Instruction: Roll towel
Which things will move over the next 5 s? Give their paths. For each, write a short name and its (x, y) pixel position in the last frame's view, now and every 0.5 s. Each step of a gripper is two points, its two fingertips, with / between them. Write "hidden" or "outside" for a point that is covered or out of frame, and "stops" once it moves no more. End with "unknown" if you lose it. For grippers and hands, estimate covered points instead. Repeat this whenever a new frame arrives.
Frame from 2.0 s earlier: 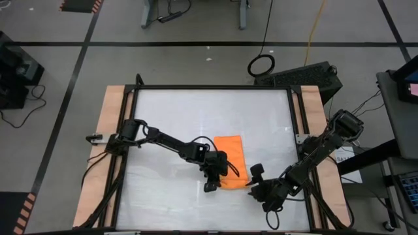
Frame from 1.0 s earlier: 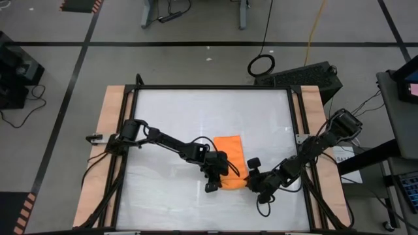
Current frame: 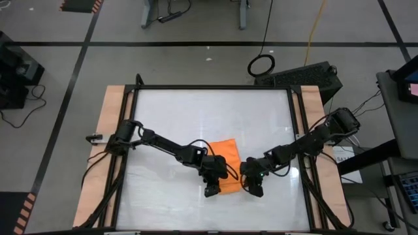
robot's left gripper: (220, 192)/(220, 192) (215, 191)/(215, 192) (216, 189)/(216, 189) (212, 189)/(212, 196) (217, 187)/(214, 196) (220, 186)/(217, 195) (218, 182)/(215, 191) (216, 182)/(216, 185) (216, 184)/(216, 184) (217, 188)/(217, 188) (219, 191)/(218, 192)
robot's right gripper: (244, 186)/(244, 185) (241, 183)/(241, 183) (241, 178)/(241, 178) (241, 180)/(241, 180) (241, 180)/(241, 180) (240, 180)/(240, 180) (240, 179)/(240, 179) (239, 177)/(240, 175) (244, 184)/(240, 174) (242, 185)/(239, 177) (238, 182)/(236, 175)

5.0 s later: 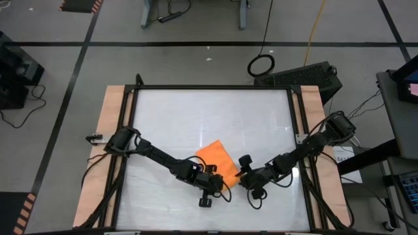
orange towel: (219, 166) (221, 170) (231, 175) (230, 172) (230, 170) stops
robot's left gripper: (219, 191)/(218, 192) (215, 194)/(215, 194) (213, 192)/(213, 193) (213, 190)/(213, 190) (211, 185)/(212, 186) (212, 179)/(214, 186) (213, 180)/(212, 189) (218, 187)/(216, 196) (220, 185)/(218, 194) (220, 179)/(218, 187) (220, 180)/(218, 188)
robot's right gripper: (238, 182)/(236, 175) (240, 184)/(239, 183) (240, 195)/(240, 195) (241, 191)/(241, 190) (240, 187)/(240, 186) stops

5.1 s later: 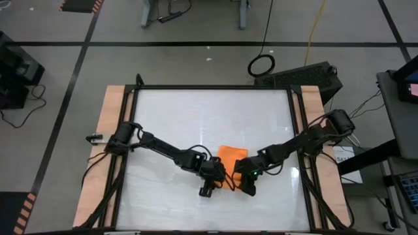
orange towel: (231, 168) (231, 168) (231, 168) (230, 168) (231, 169) (232, 172) (233, 178) stops
robot's left gripper: (220, 179)/(218, 187) (219, 180)/(218, 185) (219, 180)/(219, 182) (219, 181)/(218, 183) (217, 184)/(214, 192) (216, 182)/(214, 189) (216, 195)/(216, 196) (216, 192)/(216, 192) (217, 187)/(218, 189) (215, 183)/(216, 189) (220, 188)/(217, 195)
robot's right gripper: (239, 187)/(240, 184) (245, 192)/(242, 183) (244, 192)/(241, 184) (241, 188)/(240, 180) (240, 182)/(240, 181) (241, 189)/(241, 189) (244, 195)/(244, 195) (246, 192)/(246, 192) (247, 190)/(247, 188) (249, 188)/(249, 185) (249, 187)/(249, 185)

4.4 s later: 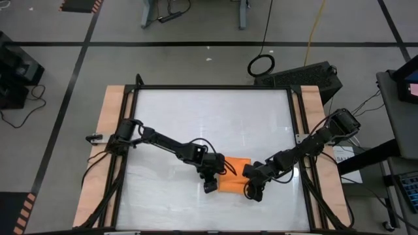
orange towel: (234, 176) (234, 176) (235, 176) (235, 175) (235, 175) (235, 174) (236, 174) (236, 174) (235, 174) (236, 177) (239, 184)
robot's left gripper: (215, 183)/(216, 188) (219, 183)/(217, 190) (223, 188)/(220, 195) (225, 185)/(222, 192) (224, 184)/(221, 191) (224, 184)/(221, 191) (223, 184)/(221, 191) (223, 183)/(221, 190) (223, 184)/(221, 191) (223, 185)/(221, 192) (226, 184)/(224, 192)
robot's right gripper: (249, 188)/(249, 185) (249, 187)/(249, 185) (248, 187)/(249, 185) (248, 188)/(249, 185) (247, 188)/(248, 184) (248, 183)/(250, 176) (252, 191)/(250, 183) (248, 191)/(246, 183) (247, 186)/(246, 180) (249, 190)/(249, 189) (250, 197)/(250, 196)

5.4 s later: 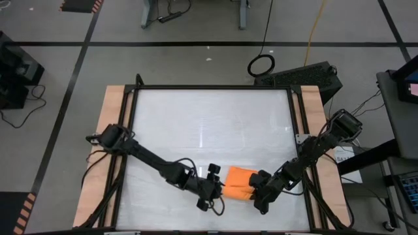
orange towel: (240, 184) (241, 185) (242, 185) (243, 185) (243, 185) (243, 186) (240, 189) (238, 192) stops
robot's left gripper: (226, 185)/(223, 193) (226, 193)/(223, 200) (227, 190)/(224, 197) (231, 189)/(227, 195) (232, 187)/(227, 194) (230, 186)/(227, 192) (225, 197)/(225, 197) (221, 201)/(221, 201) (225, 199)/(225, 199) (223, 195)/(223, 196) (227, 191)/(226, 196)
robot's right gripper: (251, 197)/(251, 197) (250, 198)/(250, 198) (250, 199)/(250, 198) (250, 199)/(250, 199) (250, 200)/(250, 199) (250, 199)/(250, 199) (251, 204)/(252, 199) (251, 213)/(248, 202) (251, 210)/(248, 200) (249, 206)/(248, 197) (249, 201)/(249, 200)

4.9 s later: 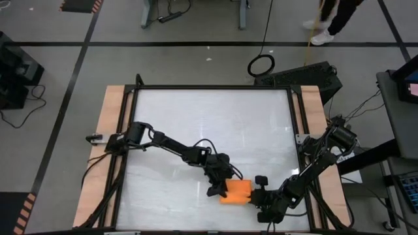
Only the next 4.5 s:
robot's left gripper: (227, 192)/(226, 197) (228, 189)/(224, 197) (229, 197)/(224, 205) (229, 192)/(223, 203) (229, 194)/(228, 195) (228, 191)/(228, 192) stops
robot's right gripper: (249, 201)/(249, 199) (250, 203)/(250, 202) (250, 203)/(250, 202) (250, 203)/(250, 202) (250, 204)/(250, 202) (252, 205)/(252, 198) (252, 203)/(251, 194) (251, 200)/(250, 192) (251, 198)/(250, 191) (250, 194)/(249, 186)

